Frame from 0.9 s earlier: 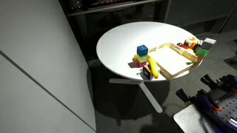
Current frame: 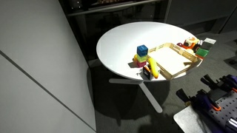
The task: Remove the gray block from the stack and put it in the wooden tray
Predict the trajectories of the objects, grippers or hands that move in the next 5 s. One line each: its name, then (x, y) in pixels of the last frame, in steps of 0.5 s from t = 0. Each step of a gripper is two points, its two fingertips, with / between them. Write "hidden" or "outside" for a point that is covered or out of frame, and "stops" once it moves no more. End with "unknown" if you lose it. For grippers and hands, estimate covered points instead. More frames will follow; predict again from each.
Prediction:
robot gripper: outside outside outside (211, 38)/(211, 33) (208, 40)/(208, 35) (209, 41)/(208, 36) (208, 41)/(208, 37) (207, 42)/(208, 38) (207, 42)/(208, 38) (207, 40)/(209, 38) (205, 43)/(209, 39)

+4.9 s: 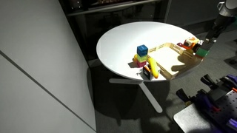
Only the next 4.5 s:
gray block: (208, 44) (207, 44) (205, 42) (197, 41) (191, 44) (186, 50) (182, 57) (180, 61) stops
robot gripper: (206, 43)/(209, 39) (205, 45)/(207, 41) (204, 42)/(206, 39) (195, 42)/(198, 38) (189, 44)/(192, 41) (187, 46)/(191, 43) (185, 48)/(191, 44) (184, 48)/(192, 44) (188, 45)/(196, 41) (194, 38)/(204, 35)

